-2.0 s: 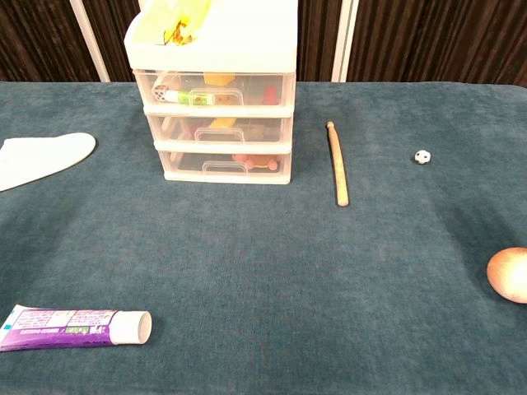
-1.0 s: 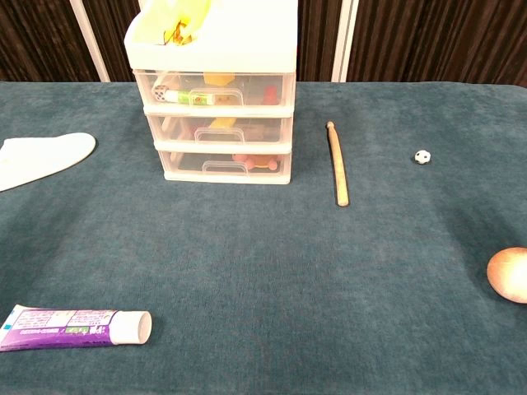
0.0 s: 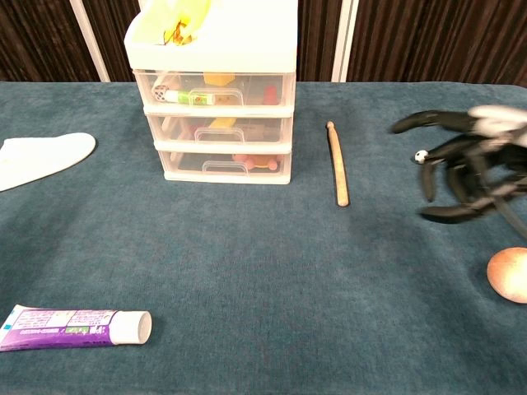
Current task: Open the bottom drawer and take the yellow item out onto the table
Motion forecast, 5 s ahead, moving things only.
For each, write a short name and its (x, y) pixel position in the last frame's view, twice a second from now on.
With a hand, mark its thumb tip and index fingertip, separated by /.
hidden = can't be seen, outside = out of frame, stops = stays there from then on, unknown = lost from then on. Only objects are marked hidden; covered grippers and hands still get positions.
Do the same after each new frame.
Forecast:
clear plastic drawer: (222, 121) (222, 121) (222, 121) (222, 121) (222, 121) (222, 121) (222, 121) (222, 121) (218, 123) (213, 128) (209, 135)
small yellow packet: (221, 125) (221, 125) (221, 125) (221, 125) (221, 125) (221, 125) (221, 125) (221, 125) (218, 127) (214, 132) (211, 138)
five-fingered robot hand: (421, 212)/(393, 130) (291, 206)/(280, 150) (238, 194)/(236, 149) (212, 183)/(219, 143) (203, 186)/(212, 149) (199, 177)/(208, 140) (196, 178)/(206, 141) (190, 178)/(202, 140) (186, 181)/(195, 144) (180, 190)/(185, 154) (183, 202)/(183, 167)

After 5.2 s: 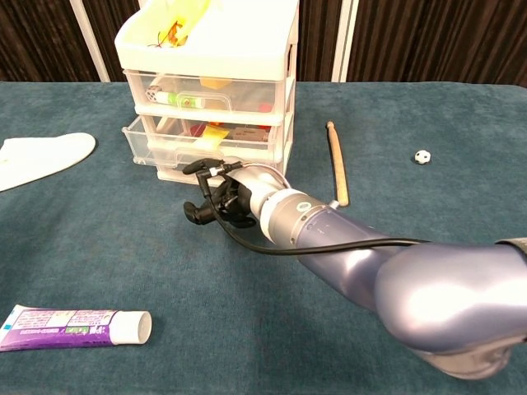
clear plastic drawer: (208, 137) (208, 137) (208, 137) (208, 137) (208, 137) (206, 139) (203, 145) (201, 152) (200, 156) (199, 160) (198, 162)
small yellow packet: (210, 139) (210, 139) (210, 139) (210, 139) (210, 140) (208, 144) (204, 152) (203, 159) (202, 163) (201, 167) (200, 169)
five-fingered robot hand: (187, 205)/(184, 171) (203, 217)/(195, 177) (220, 179)/(208, 132) (219, 174)/(208, 127) (215, 187)/(203, 134) (206, 194)/(194, 141) (202, 199)/(187, 151) (204, 207)/(186, 159) (205, 212)/(185, 165) stops

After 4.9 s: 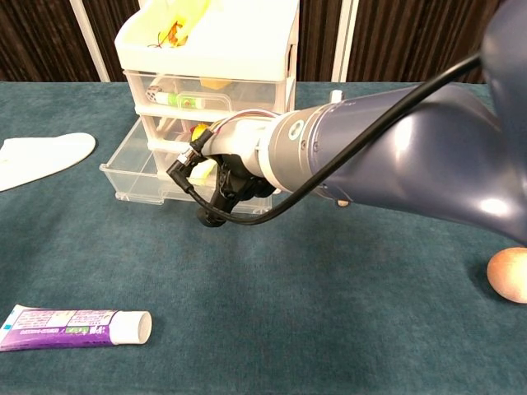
small yellow packet: (200, 169) (198, 169) (198, 169) (198, 169) (198, 169) (198, 169) (198, 169) (197, 170) (198, 172) (194, 171) (195, 139)
five-fingered robot hand: (205, 218)/(184, 173) (186, 179)/(171, 135) (200, 146)/(162, 82) (214, 151)/(161, 102) (207, 160)/(175, 137) (214, 170)/(181, 150) (213, 176)/(180, 158) (216, 180)/(183, 166) (217, 182)/(188, 170) (208, 180)/(185, 167) (209, 151)/(184, 133)

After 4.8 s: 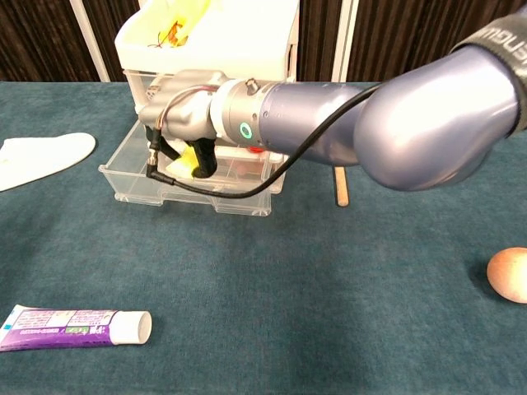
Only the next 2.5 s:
small yellow packet: (186, 164) (209, 102) (297, 135) (339, 180) (341, 212) (341, 217)
five-fingered robot hand: (198, 174)/(177, 158) (225, 117)/(194, 95) (310, 148)/(283, 130) (351, 192)/(324, 175) (362, 222)/(310, 185) (401, 176)/(342, 126)

